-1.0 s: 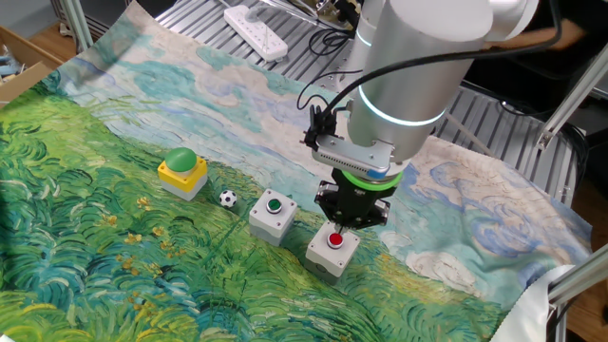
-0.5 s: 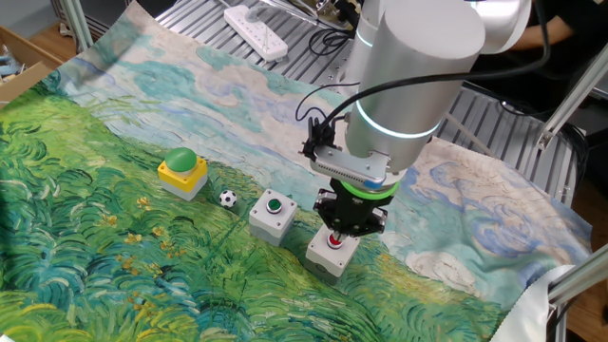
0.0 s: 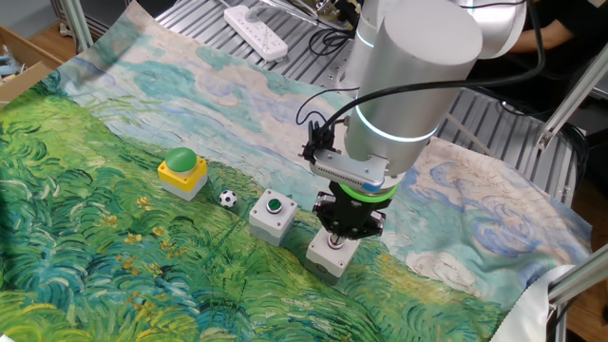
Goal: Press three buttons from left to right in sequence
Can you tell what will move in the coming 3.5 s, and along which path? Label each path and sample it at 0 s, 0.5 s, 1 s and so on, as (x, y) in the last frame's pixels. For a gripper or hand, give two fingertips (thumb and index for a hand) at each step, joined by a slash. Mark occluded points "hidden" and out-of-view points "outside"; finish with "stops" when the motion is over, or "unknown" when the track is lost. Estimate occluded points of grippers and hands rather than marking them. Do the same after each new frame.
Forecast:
human hand on the left: outside outside outside (454, 49)/(447, 42) (450, 49)/(444, 42) (451, 48)/(445, 42) (467, 52)/(461, 49) (482, 55)/(477, 56)
gripper: (341, 238)/(341, 238) (340, 239)/(340, 239) (339, 237)/(339, 237) (343, 204)/(343, 204) (337, 188)/(337, 188) (324, 170)/(324, 170) (316, 165)/(316, 165) (317, 165)/(317, 165)

